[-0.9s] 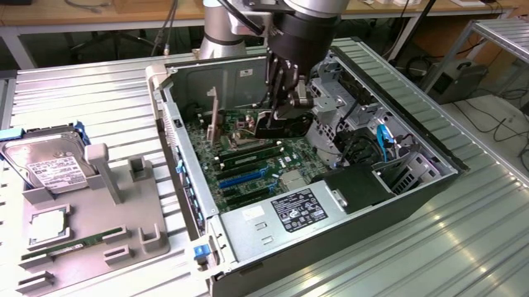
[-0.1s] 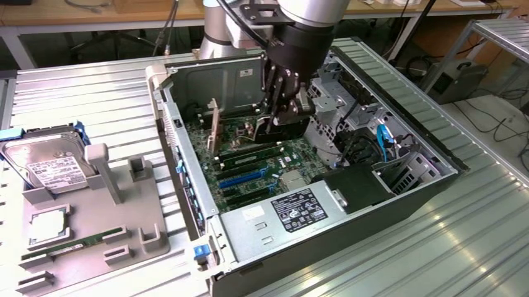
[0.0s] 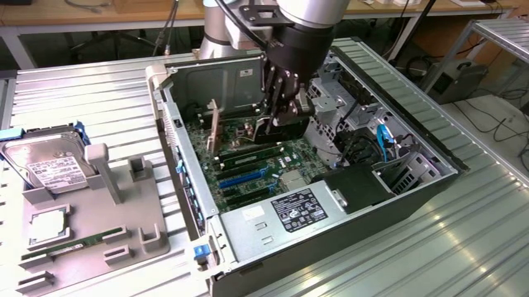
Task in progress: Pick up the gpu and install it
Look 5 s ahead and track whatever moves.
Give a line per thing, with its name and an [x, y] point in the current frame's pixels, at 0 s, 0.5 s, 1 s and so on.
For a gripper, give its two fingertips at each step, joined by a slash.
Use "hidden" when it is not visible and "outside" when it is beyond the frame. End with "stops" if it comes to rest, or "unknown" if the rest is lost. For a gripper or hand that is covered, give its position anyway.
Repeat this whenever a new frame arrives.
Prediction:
graphics card with black cooler: [259, 132] [256, 137] [254, 140] [252, 143] [250, 146] [248, 149] [247, 151] [244, 155] [242, 159] stops
gripper: [269, 123]/[272, 130] [266, 128]/[270, 135] [263, 132]/[266, 139] [261, 134]/[265, 142] [259, 138]/[263, 146] [258, 141]/[261, 149] [256, 145]/[259, 152] [254, 149]/[257, 157] [252, 153]/[255, 160] stops

